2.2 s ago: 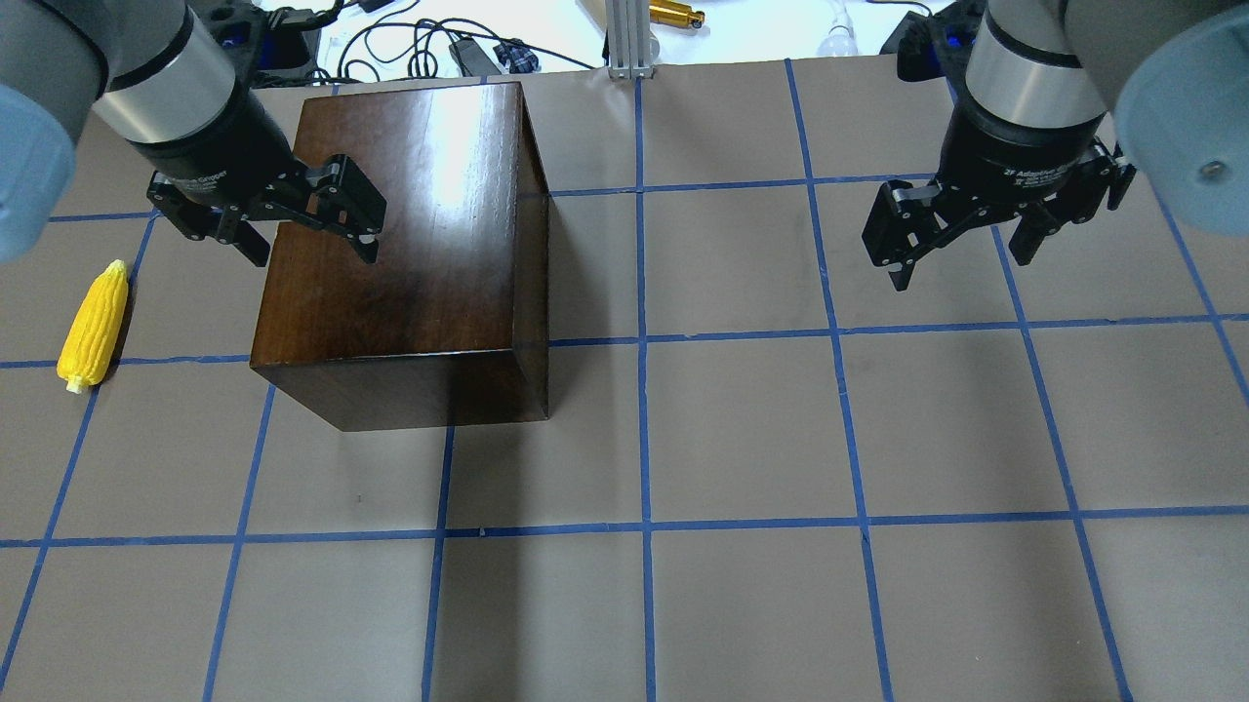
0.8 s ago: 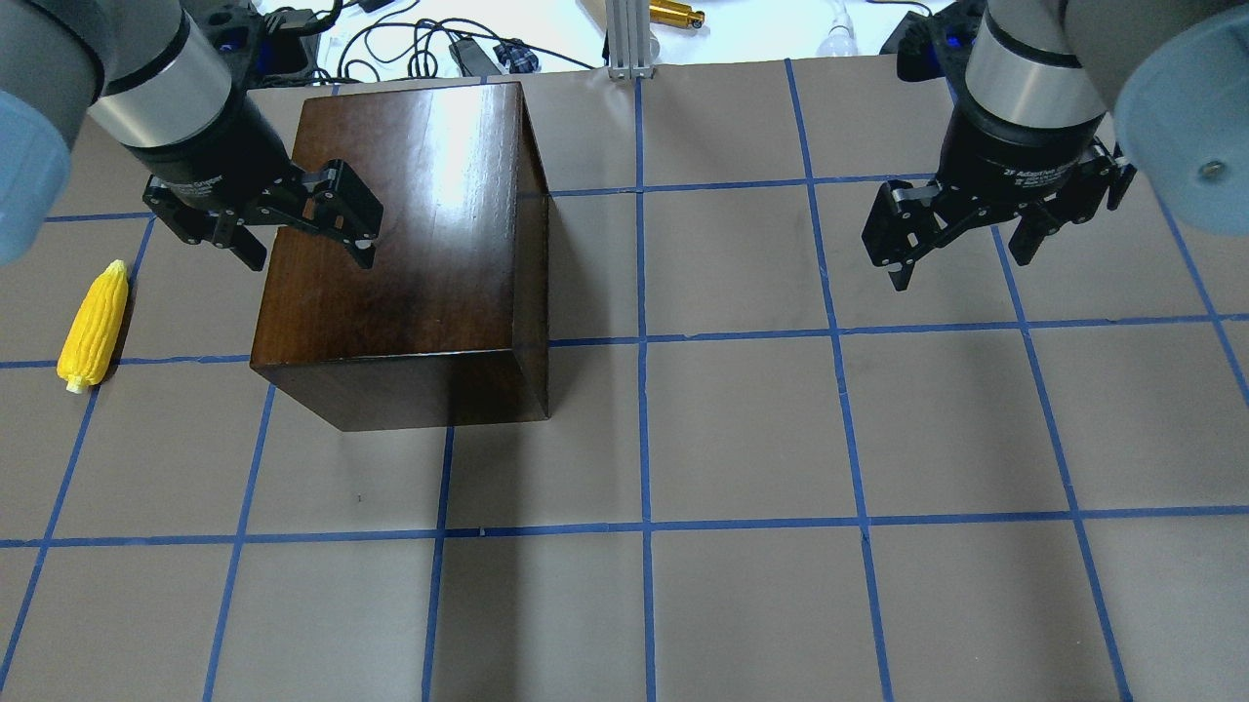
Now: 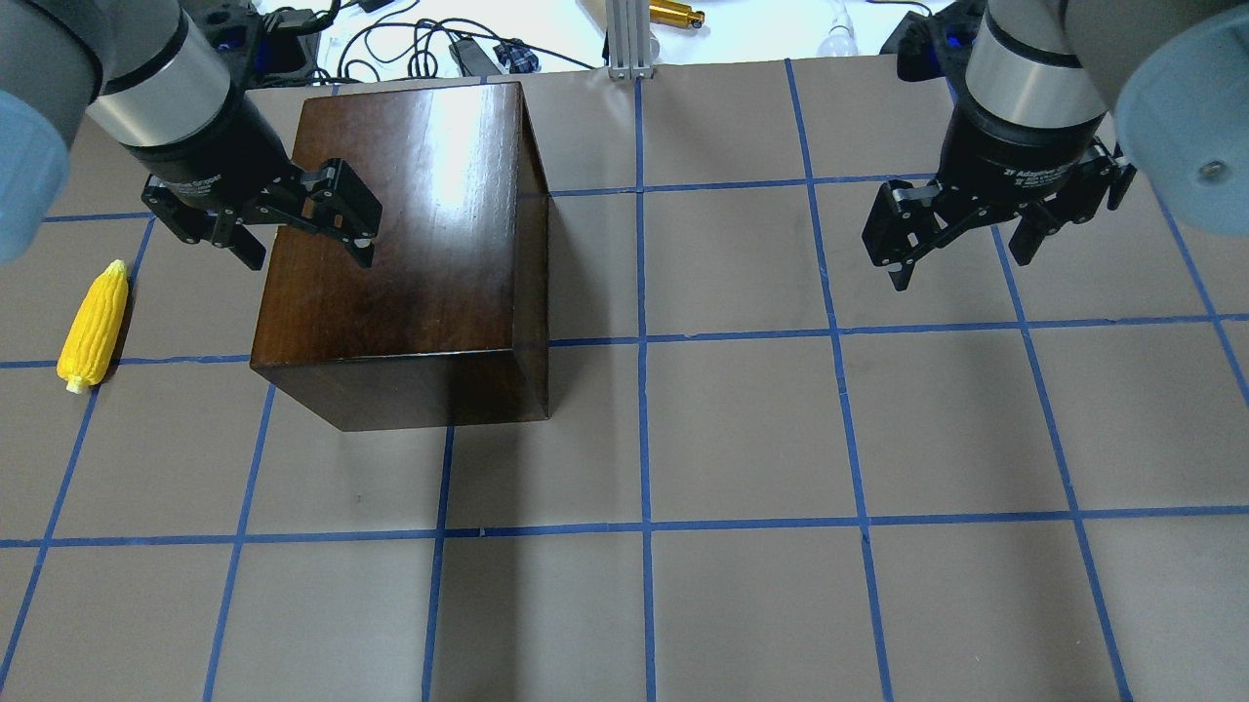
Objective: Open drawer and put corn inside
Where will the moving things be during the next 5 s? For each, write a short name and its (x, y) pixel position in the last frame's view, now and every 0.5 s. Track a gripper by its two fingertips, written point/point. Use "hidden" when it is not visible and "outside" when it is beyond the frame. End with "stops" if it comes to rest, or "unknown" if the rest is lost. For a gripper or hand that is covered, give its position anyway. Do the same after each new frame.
left gripper: (258, 267)/(367, 265) (166, 266)/(272, 258) (75, 266)/(178, 252) (25, 276)/(117, 268) (82, 293)/(161, 283) (134, 283)/(203, 269) (185, 272)/(244, 255) (230, 265)/(276, 241) (244, 267)/(283, 236) (249, 272)/(286, 236) (236, 277)/(275, 237)

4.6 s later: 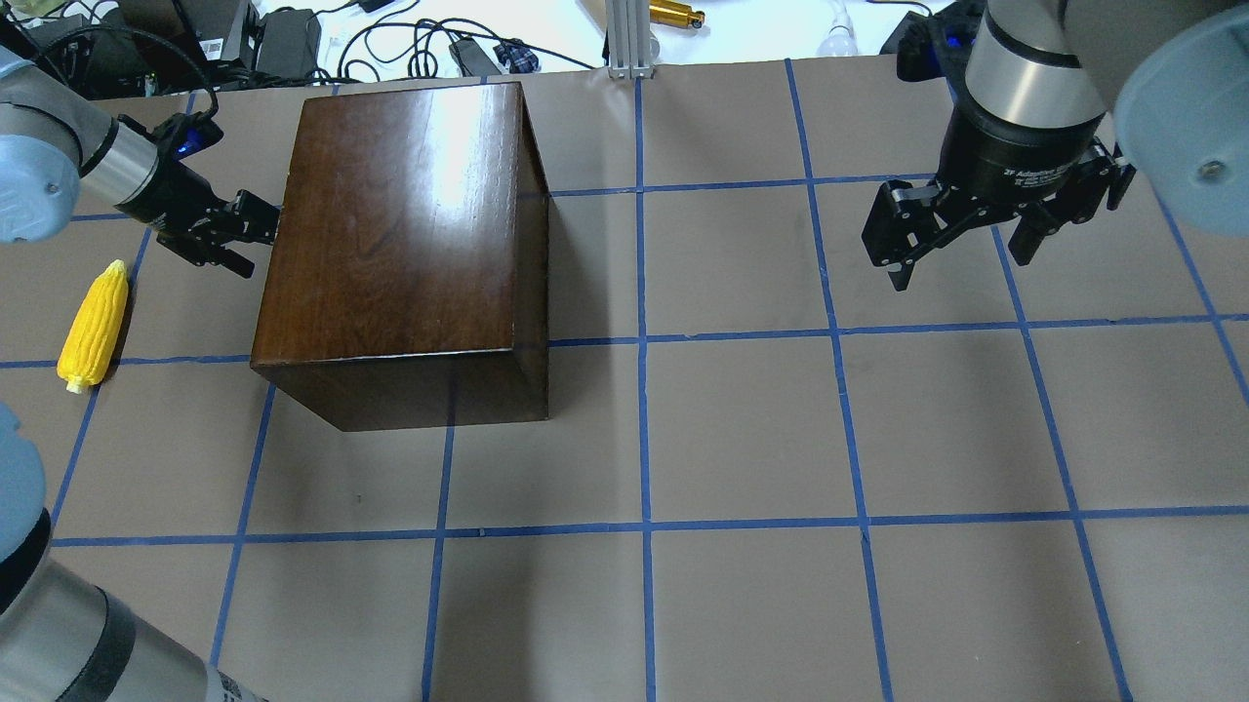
wooden drawer with pale interior: hidden (334, 253) (308, 256) (274, 260) (259, 262) (253, 262) stops
left gripper: (250, 273)/(287, 236) (234, 277)/(273, 237) (201, 286)/(243, 241) (165, 296)/(209, 246) (137, 293)/(186, 250) (112, 285)/(167, 254) (86, 278)/(148, 257) (41, 272)/(111, 264) (16, 279)/(90, 282) (45, 312)/(111, 310) (65, 333)/(128, 330)

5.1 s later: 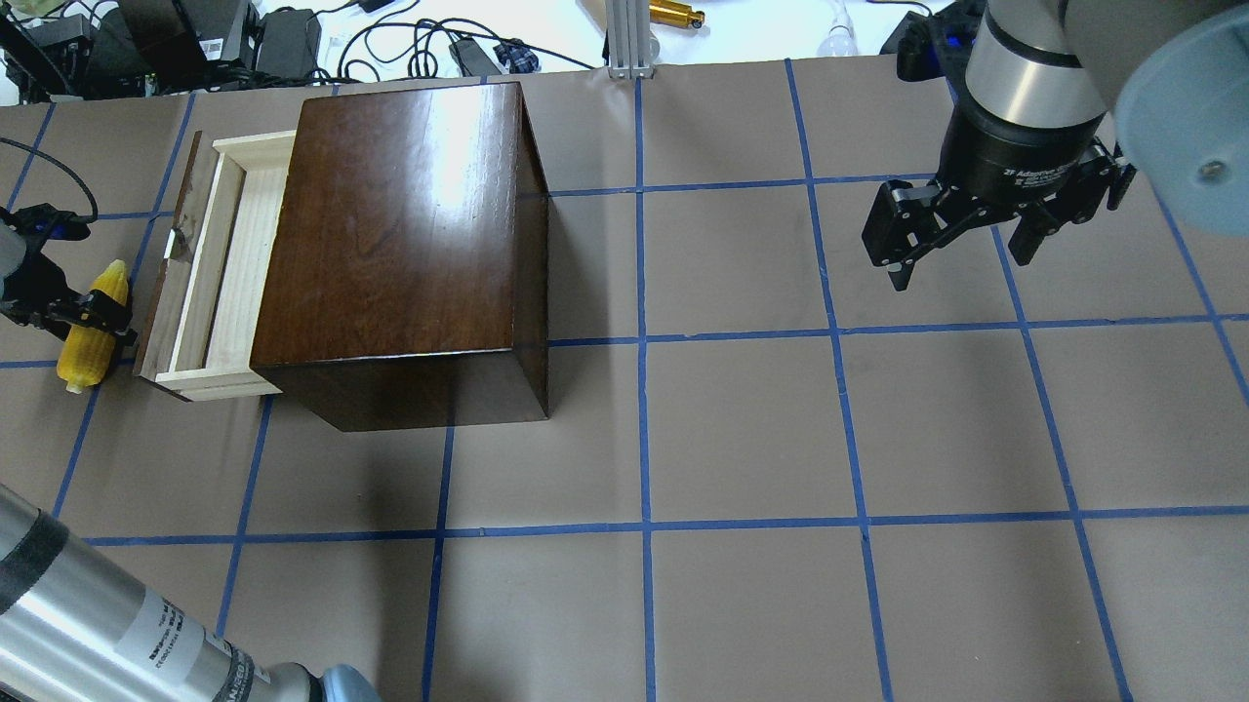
yellow corn cob: (94, 326) (93, 325) (92, 324) (82, 315) (43, 274) (53, 218) (121, 190) (180, 191) (187, 195) (204, 219) (221, 244)
left gripper: (68, 335)/(133, 337) (68, 334)/(129, 339) (68, 328)/(117, 330) (58, 320)/(113, 323) (16, 282)/(94, 291) (22, 225)/(104, 237) (84, 201)/(178, 206) (141, 209)/(237, 207) (148, 212)/(246, 209) (141, 207)/(240, 205) (134, 201)/(233, 200)

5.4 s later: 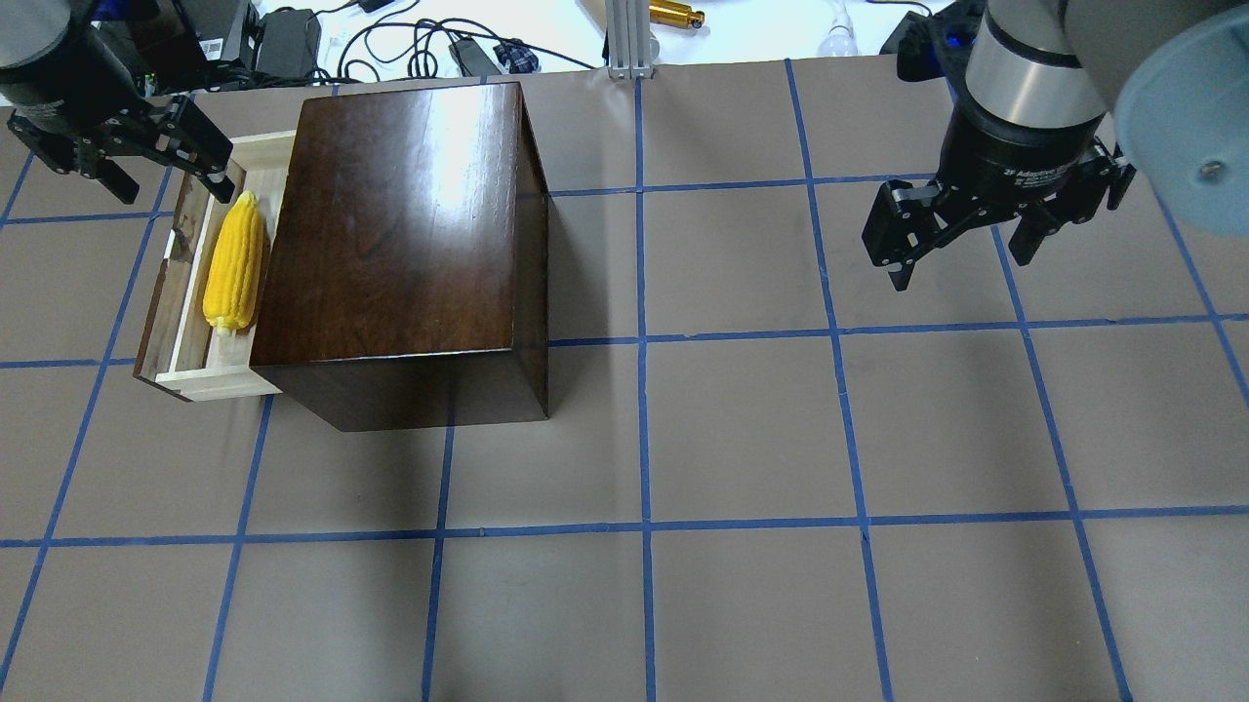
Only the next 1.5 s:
left gripper: (129, 197)/(228, 197) (222, 195)/(327, 193) (273, 205)/(380, 209) (269, 207)/(379, 212)

